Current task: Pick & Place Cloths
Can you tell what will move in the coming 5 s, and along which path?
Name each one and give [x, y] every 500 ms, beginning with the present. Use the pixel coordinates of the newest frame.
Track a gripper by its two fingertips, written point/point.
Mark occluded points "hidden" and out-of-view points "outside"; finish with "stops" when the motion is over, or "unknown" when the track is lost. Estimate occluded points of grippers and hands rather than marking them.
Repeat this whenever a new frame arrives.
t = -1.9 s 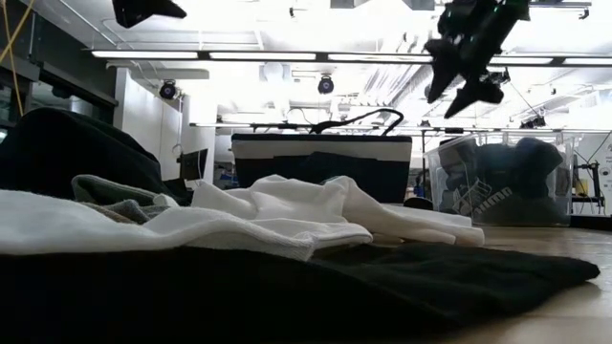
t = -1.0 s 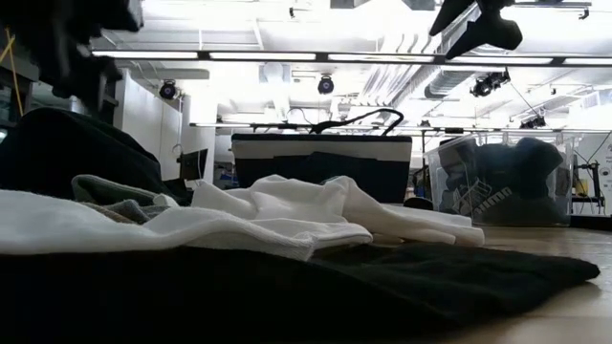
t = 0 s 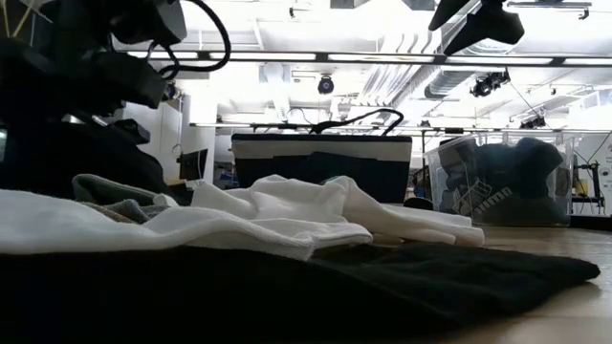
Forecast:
black garment: [81, 171] [86, 161] [186, 98] [286, 36] [291, 14] [322, 9] [319, 15] [321, 14] [356, 12] [404, 29] [454, 71]
robot's left gripper: [92, 190]/[39, 174] [87, 156]/[84, 155] [169, 5]/[169, 5] outside outside outside outside outside outside outside outside
robot's right gripper: [433, 30]/[447, 53] [434, 30]/[446, 53] [423, 14]/[432, 40] outside outside outside outside outside outside outside [433, 32]/[433, 32]

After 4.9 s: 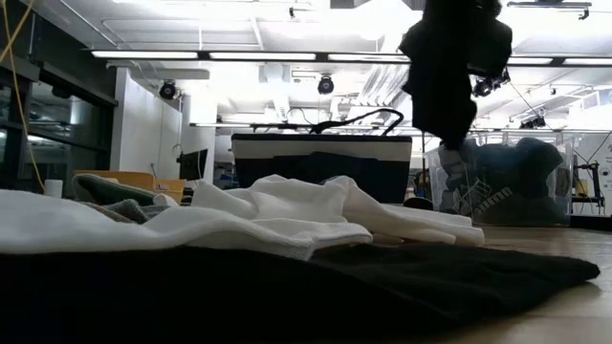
black garment: [451, 65] [463, 97] [475, 129] [480, 144] [480, 148] [480, 151] stops
robot's right gripper: [421, 25]/[421, 26] [473, 65]/[473, 65] [481, 118]/[481, 118] [484, 164]/[484, 164] [480, 168]/[481, 168] [460, 141]/[479, 141] [437, 117]/[458, 125] [433, 120]/[440, 120] [434, 148]/[425, 140] [438, 164]/[429, 155] [436, 157]/[436, 157]

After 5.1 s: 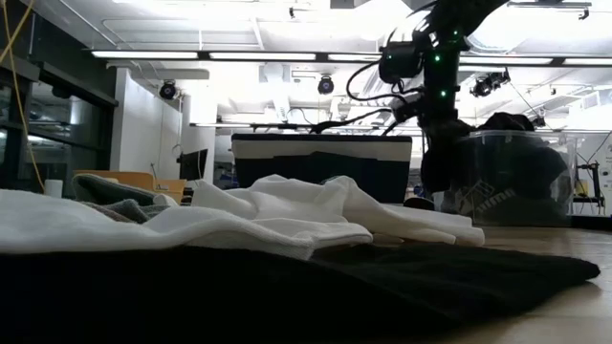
black garment: [484, 151] [487, 142] [507, 143] [508, 159] stops
robot's left gripper: outside outside outside outside outside outside outside outside outside [239, 2]/outside [236, 4]/outside
robot's right gripper: [435, 157]/[435, 157] [438, 126]/[438, 126] [497, 120]/[497, 120] [497, 150]/[497, 150] [490, 177]/[490, 177] [481, 153]/[487, 152] [470, 121]/[487, 124] [511, 117]/[512, 117] [526, 138]/[526, 138] [509, 152]/[509, 152] [494, 134]/[511, 136]

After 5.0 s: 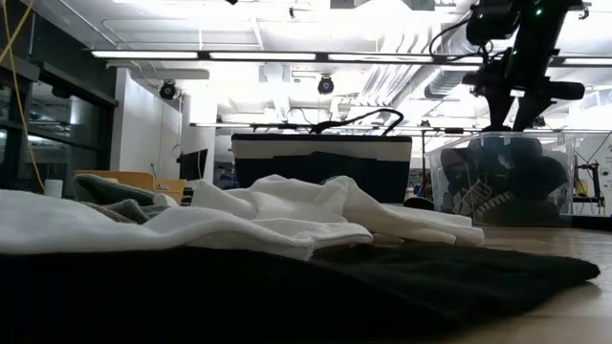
white cloth: [330, 210] [330, 210] [330, 210] [330, 210] [330, 210] [330, 210] [330, 210] [330, 211] [333, 204] [333, 167] [363, 120]
robot's left gripper: [236, 4]/outside outside [214, 1]/outside stops
robot's right gripper: [494, 134]/[511, 136] [477, 106]/[501, 118] [428, 61]/[442, 85] [417, 90]/[415, 112] [357, 149]/[351, 159] [349, 163]/[343, 173] [332, 164]/[334, 179] [335, 181]/[337, 187] [343, 174]/[343, 175] [335, 84]/[336, 85] [373, 11]/[373, 11]

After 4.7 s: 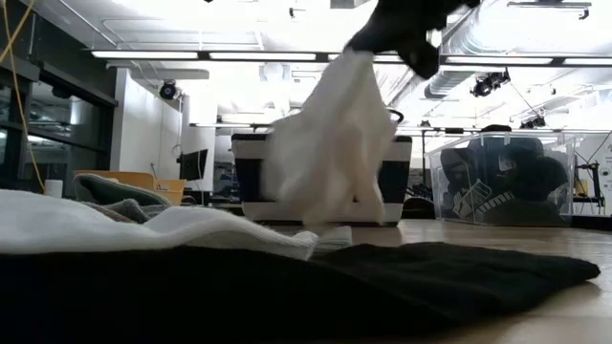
white cloth: [333, 146] [383, 103] [433, 60] [473, 50] [491, 57] [496, 83] [522, 118] [509, 131] [499, 138] [501, 137] [505, 133]
robot's right gripper: [348, 53]/[348, 53] outside outside outside outside [487, 40]/[487, 40] [499, 101]/[500, 101] [472, 145]/[472, 145] [475, 174]/[475, 174] [467, 169]/[473, 169] [448, 122]/[467, 126]

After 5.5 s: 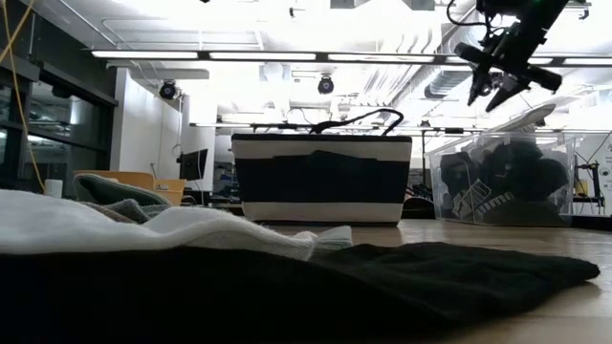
robot's left gripper: [208, 3]/outside [206, 5]/outside [206, 5]/outside [206, 5]/outside [206, 5]/outside [206, 5]/outside [204, 5]/outside [189, 12]/outside [171, 25]/outside [147, 98]/[147, 71] [130, 165]/[158, 143]
robot's right gripper: [466, 102]/[482, 109] [470, 89]/[470, 89] [498, 109]/[498, 109] [501, 140]/[501, 140] [501, 158]/[501, 158] [498, 141]/[498, 141] [478, 114]/[493, 114] [461, 71]/[480, 76] [441, 35]/[460, 45] outside/[458, 16] outside

